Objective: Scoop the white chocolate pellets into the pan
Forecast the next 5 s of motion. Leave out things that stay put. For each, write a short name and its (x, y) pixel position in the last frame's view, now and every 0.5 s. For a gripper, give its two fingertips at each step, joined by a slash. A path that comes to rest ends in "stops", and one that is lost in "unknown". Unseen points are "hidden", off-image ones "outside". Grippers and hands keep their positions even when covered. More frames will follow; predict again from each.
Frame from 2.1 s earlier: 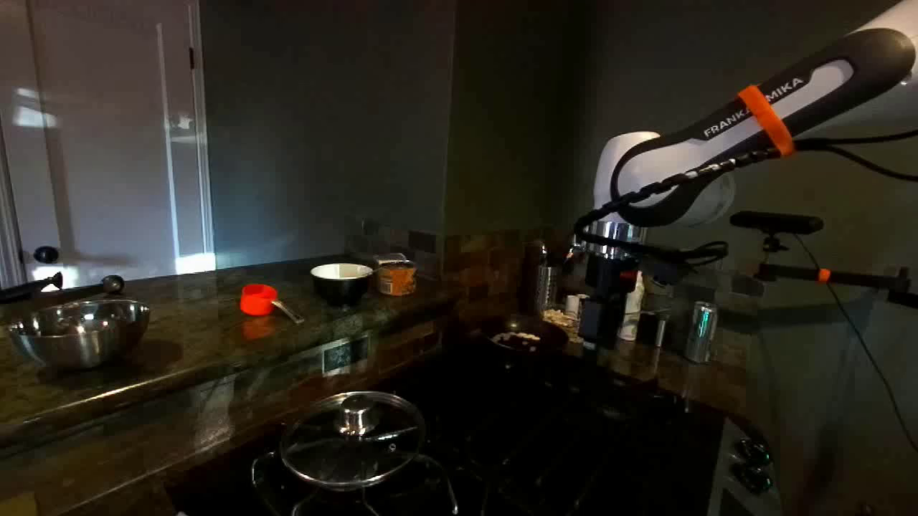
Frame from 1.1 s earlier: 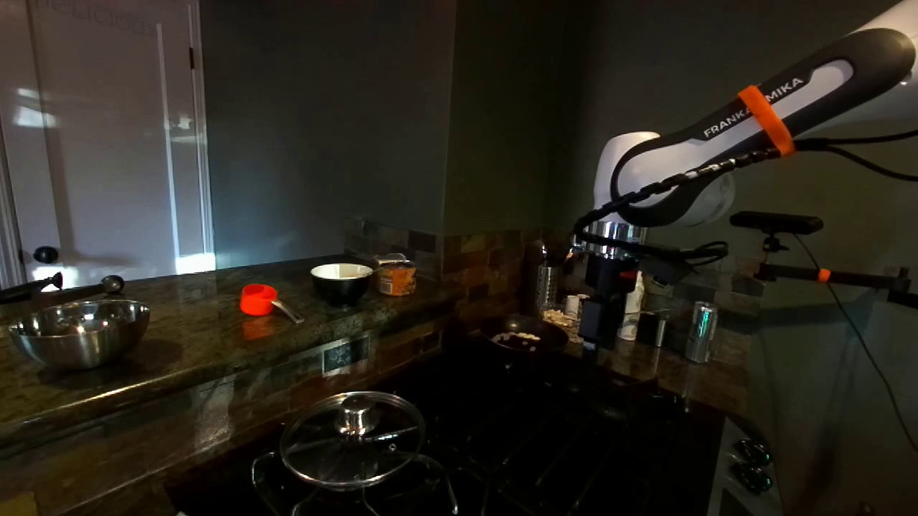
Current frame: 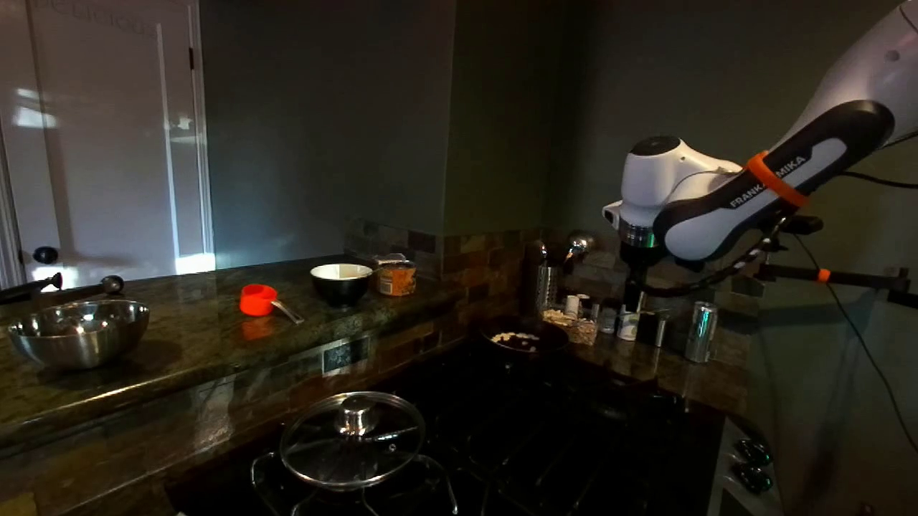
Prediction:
gripper: (638, 281)/(632, 310) (635, 270)/(630, 300) (638, 264)/(644, 295) (632, 275)/(641, 306) (622, 269)/(628, 301) (624, 287)/(628, 318) (624, 298)/(627, 323) (619, 310)/(620, 316) (613, 306)/(613, 307) (611, 292)/(611, 293) (616, 281)/(617, 282)

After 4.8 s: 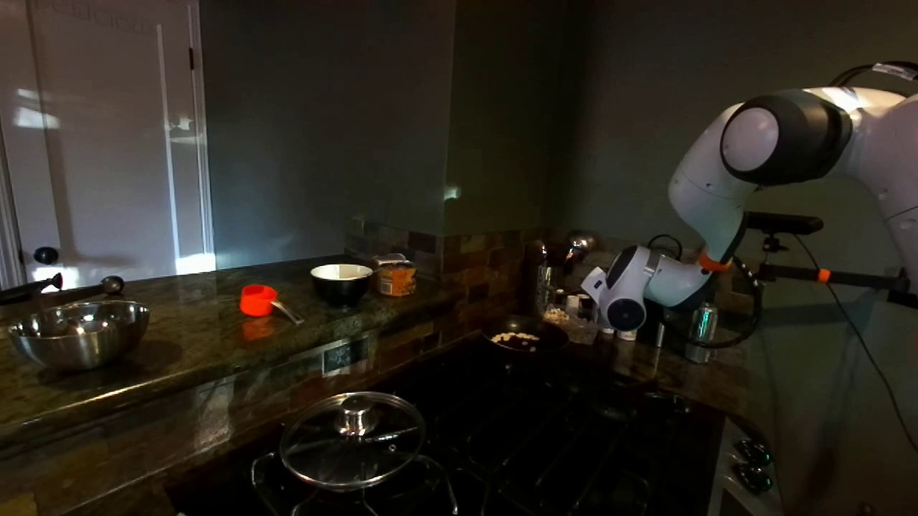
metal measuring scoop: (582, 321) (582, 312) (581, 302) (542, 284) (510, 270) (520, 286) (526, 302) (528, 319) (524, 324) (513, 325) (509, 323)
gripper: (610, 285)/(610, 286) (628, 283)/(628, 284) (617, 270)/(618, 272) (580, 255)/(580, 256) (567, 253)/(567, 255) (575, 258)/(575, 260) (584, 274)/(585, 275) (587, 281)/(588, 283) (582, 288)/(583, 290) (565, 273)/(565, 274) (549, 250)/(550, 251)

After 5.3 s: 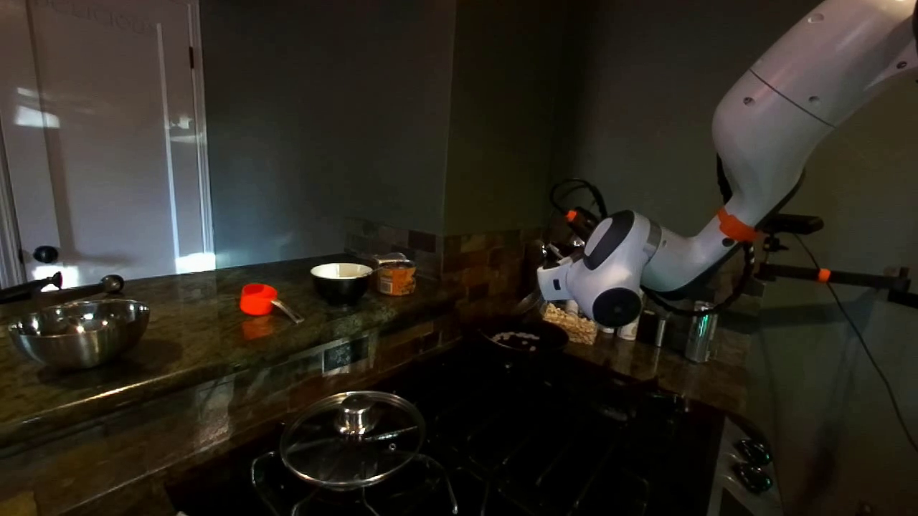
metal measuring scoop: (506, 322) (515, 306) (545, 279) (580, 282) (579, 306) (576, 320) (572, 323) hidden hidden hidden hidden
clear container of white chocolate pellets: (571, 325) (571, 325) (571, 325) (571, 325) (571, 325) (570, 325) (568, 325) (556, 320) (543, 316) (532, 315) (529, 315)
gripper: (559, 248)/(560, 249) (565, 245)/(566, 246) (616, 226)/(617, 227) (646, 245)/(647, 246) (620, 266)/(621, 268) (626, 284)/(627, 285) (608, 284)/(609, 285) (599, 284)/(600, 285) (591, 293)/(592, 294) (579, 297)/(580, 298) (577, 299)/(577, 300)

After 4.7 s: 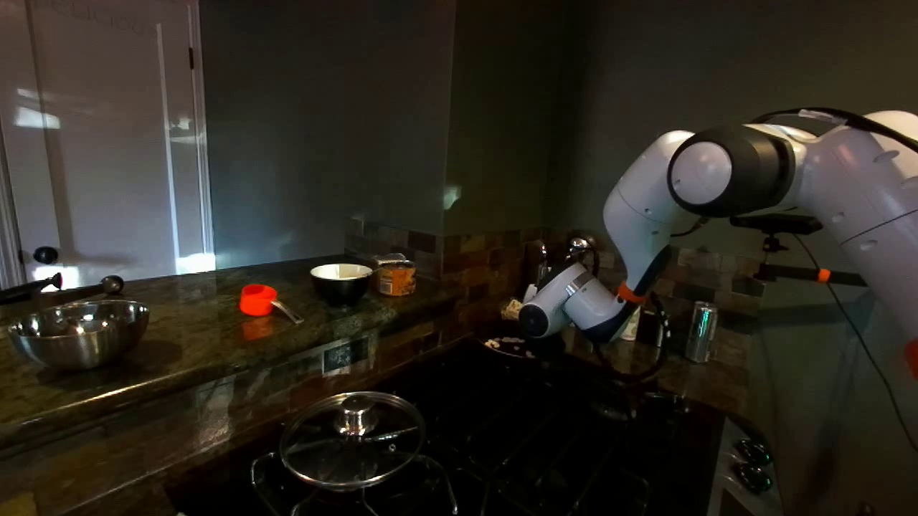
metal measuring scoop: hidden hidden hidden hidden hidden (554, 298) (551, 300) (540, 317) (534, 328) (534, 338) (524, 339)
gripper: (578, 298)/(579, 299) (577, 298)/(577, 299) (582, 297)/(582, 298) (594, 289)/(595, 290) (608, 276)/(608, 277) (619, 271)/(619, 272) (615, 273)/(615, 274) (604, 279)/(604, 280) (590, 284)/(591, 286) (593, 287)/(594, 288) (595, 271)/(596, 272)

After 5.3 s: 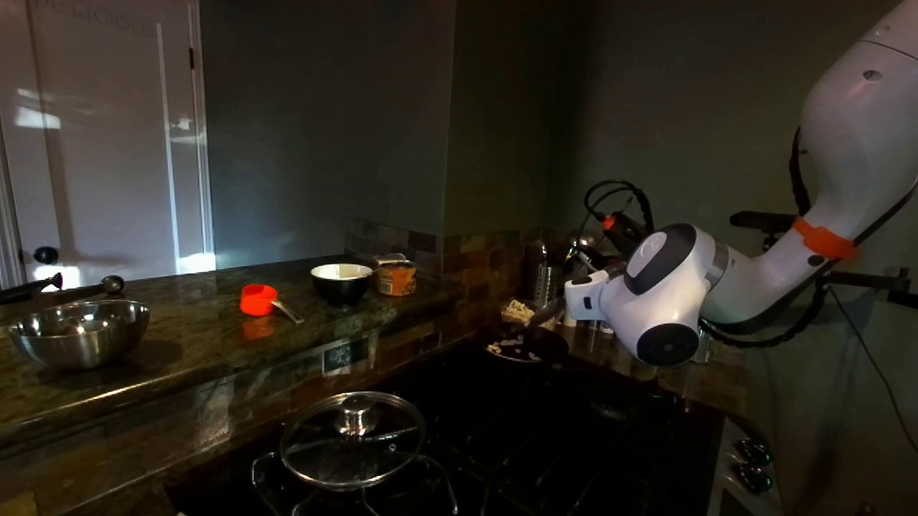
metal measuring scoop: (518, 340) (514, 336) (546, 303) (552, 299) (554, 300) (547, 297) (534, 300) hidden hidden (535, 308) (541, 308)
gripper: (585, 250)/(587, 251) (564, 237)/(565, 237) (609, 216)/(610, 217) (612, 250)/(613, 251) (613, 252)/(614, 254) (601, 265)/(601, 266) (581, 282)/(582, 283) (581, 289)/(582, 290) (575, 291)/(576, 293) (578, 286)/(578, 287) (585, 279)/(586, 280)

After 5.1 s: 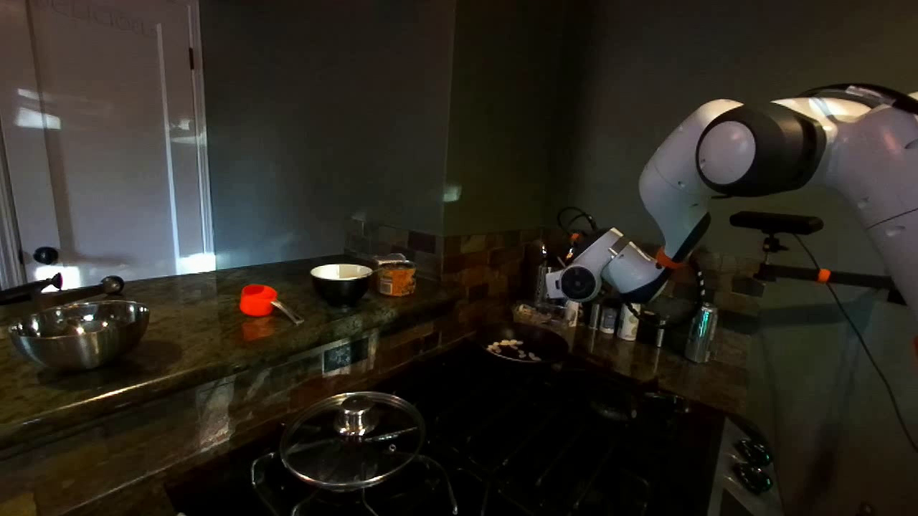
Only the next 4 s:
gripper: (586, 278)/(587, 279) (595, 276)/(596, 277) (594, 283)/(595, 283) (593, 280)/(594, 281) (591, 288)/(592, 289) (593, 290)/(598, 298) (604, 302)/(606, 305) (599, 302)/(614, 314) (587, 299)/(615, 316)

